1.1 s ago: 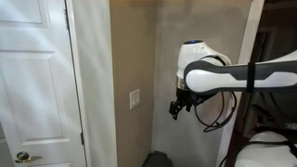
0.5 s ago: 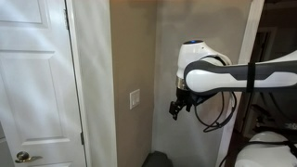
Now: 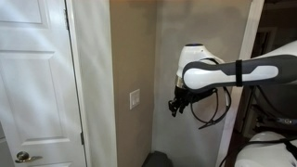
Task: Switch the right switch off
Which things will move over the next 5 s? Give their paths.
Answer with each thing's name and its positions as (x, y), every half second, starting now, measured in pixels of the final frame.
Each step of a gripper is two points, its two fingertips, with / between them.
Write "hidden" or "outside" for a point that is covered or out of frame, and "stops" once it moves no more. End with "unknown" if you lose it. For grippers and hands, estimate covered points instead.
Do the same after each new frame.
black robot gripper: (174, 116)/(181, 114) (166, 111)/(170, 110) (158, 108)/(160, 107) (151, 106)/(152, 106) (143, 105)/(145, 104) (139, 104)/(140, 103) (139, 103)/(141, 103) (141, 102)/(142, 101) (141, 102)/(142, 101) (140, 102)/(141, 101) (138, 103)/(139, 102)

